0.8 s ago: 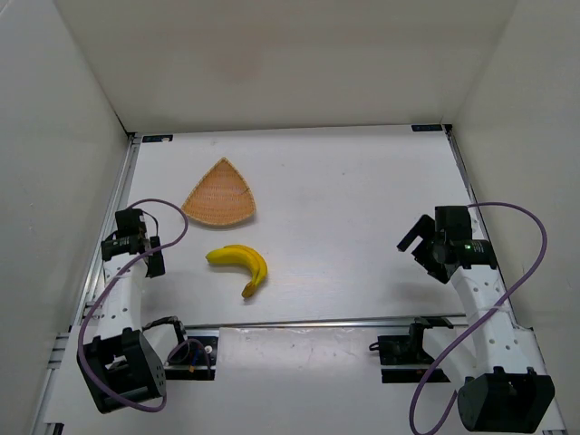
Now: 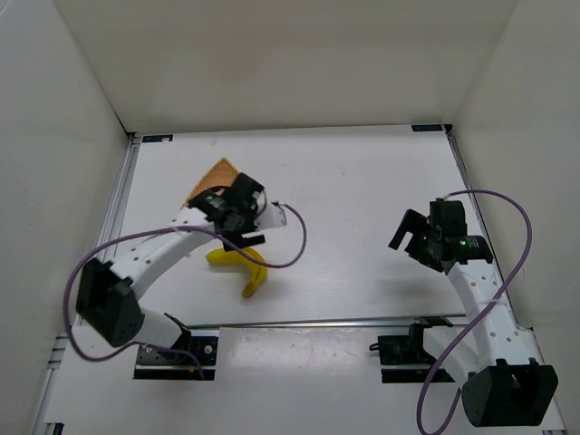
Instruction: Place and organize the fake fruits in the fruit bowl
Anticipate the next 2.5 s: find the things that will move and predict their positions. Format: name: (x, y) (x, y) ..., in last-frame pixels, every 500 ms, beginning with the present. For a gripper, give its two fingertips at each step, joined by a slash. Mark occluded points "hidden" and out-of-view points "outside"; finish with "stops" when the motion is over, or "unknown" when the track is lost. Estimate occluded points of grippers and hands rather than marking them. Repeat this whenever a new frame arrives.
yellow banana bunch: (242, 266) (246, 267) (252, 244) (241, 204) (220, 188) (222, 191)
left gripper: (263, 240)/(243, 247) (259, 259)/(254, 253) (254, 248)/(260, 236) (236, 209)/(236, 199) (217, 187)/(206, 179) (172, 217)/(157, 212)

